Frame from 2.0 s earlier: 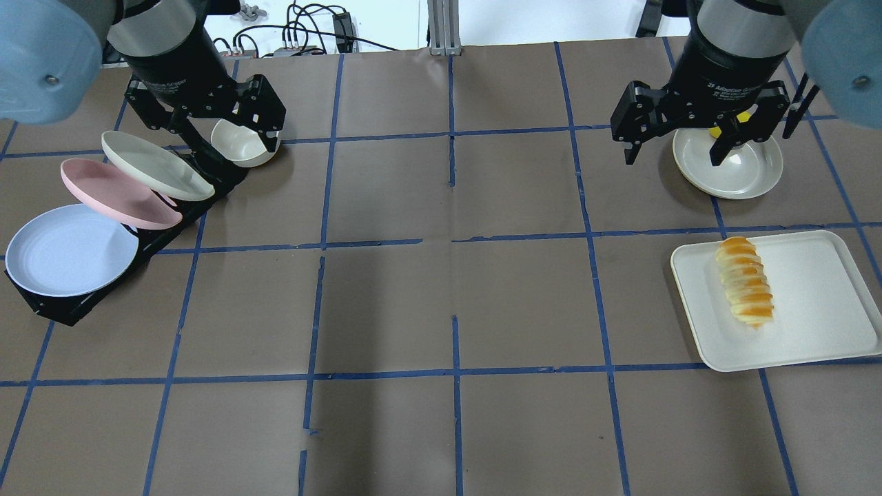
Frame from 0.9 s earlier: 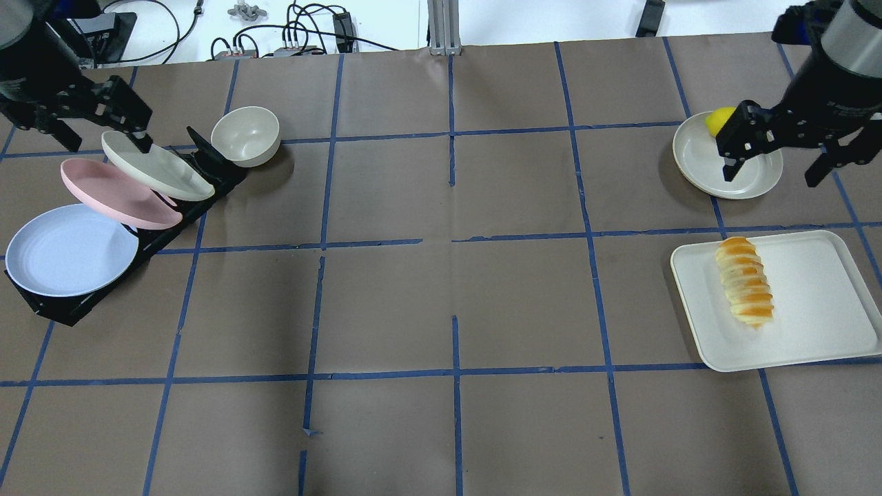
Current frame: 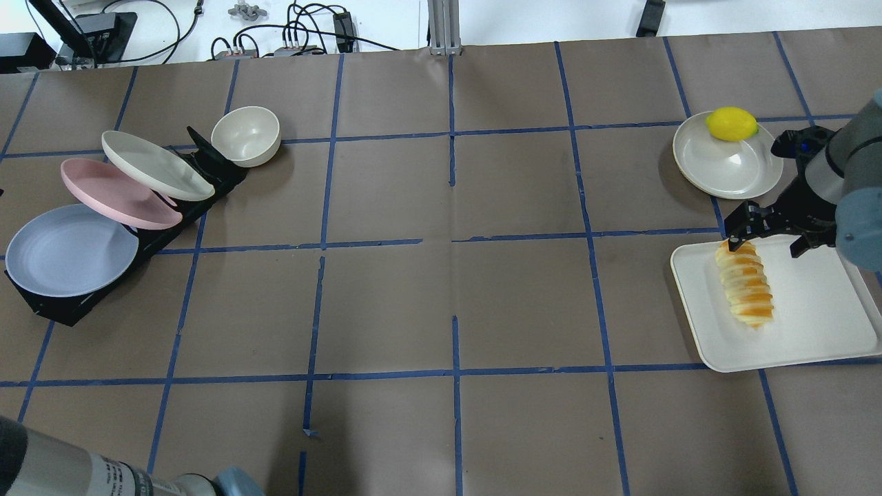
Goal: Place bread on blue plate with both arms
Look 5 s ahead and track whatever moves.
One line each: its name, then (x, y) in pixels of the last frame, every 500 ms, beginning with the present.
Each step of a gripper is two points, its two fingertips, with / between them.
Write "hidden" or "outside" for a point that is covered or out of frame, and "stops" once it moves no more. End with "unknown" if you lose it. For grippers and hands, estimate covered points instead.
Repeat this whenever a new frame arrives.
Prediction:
blue plate: (72, 249) (72, 249) (74, 251) (76, 252) (74, 253) (57, 249) (22, 247) (1, 236) (34, 199) (180, 176) (331, 194)
striped bread roll: (746, 281) (746, 281) (746, 281) (746, 281) (746, 281) (748, 278) (766, 263) (824, 236) (857, 196) (789, 163) (702, 151)
robot's left gripper: outside outside/(9, 206) (13, 223)/(39, 223) (27, 232)/(48, 233) (37, 235)/(42, 235) (21, 227)/(22, 228) outside outside outside (141, 139)/(143, 139) (287, 166)/(289, 166)
robot's right gripper: (734, 244)/(792, 251) (720, 257)/(770, 257) (723, 278)/(769, 274) (727, 292)/(772, 288) (733, 293)/(766, 291) (744, 292)/(753, 291) (763, 275)/(770, 274) (819, 250)/(827, 249) (861, 211)/(871, 211) (787, 174)/(796, 173) (691, 169)/(700, 168)

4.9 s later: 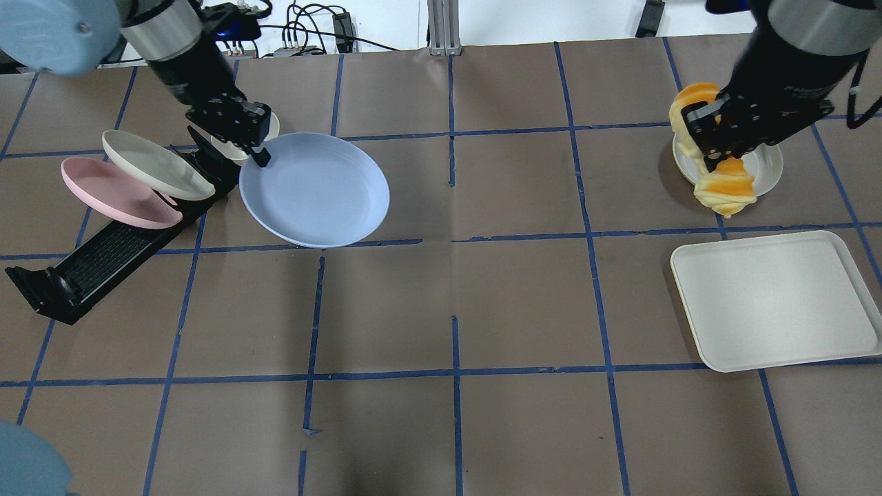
blue plate: (314, 190) (387, 205) (459, 219) (470, 225) stops
striped bread roll: (712, 149) (667, 157) (622, 165) (599, 172) (567, 182) (518, 196) (482, 207) (478, 214) (473, 219) stops
robot's left gripper: (259, 160)/(261, 160) (359, 183)/(361, 183) (421, 199)/(423, 199) (404, 188)/(427, 190) (333, 156)/(383, 158) (250, 126)/(314, 132) (209, 112)/(279, 120) (205, 133)/(273, 137) stops
robot's right gripper: (713, 166)/(722, 165) (655, 178)/(664, 177) (620, 181)/(627, 180) (600, 179)/(608, 179) (558, 181)/(565, 180) (504, 196)/(511, 195) (478, 214)/(484, 212) (474, 222)/(479, 220) (468, 226)/(474, 224) (464, 229)/(475, 225) (448, 237)/(492, 221)

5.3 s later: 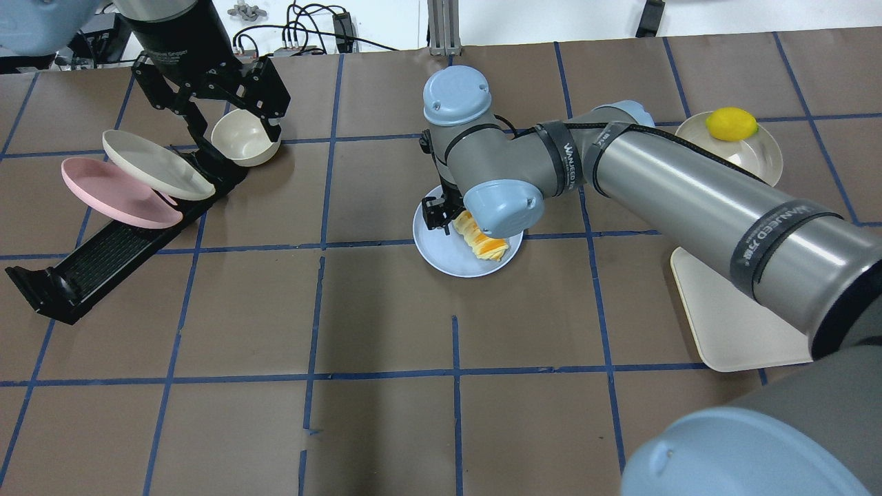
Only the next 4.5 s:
robot's right gripper: (449, 229)/(496, 213) (488, 172)/(542, 159) (590, 108)/(656, 103) (658, 103)/(736, 101) (663, 119)/(745, 116) (658, 104)/(740, 100) (642, 116)/(719, 115) (634, 136)/(710, 136) stops

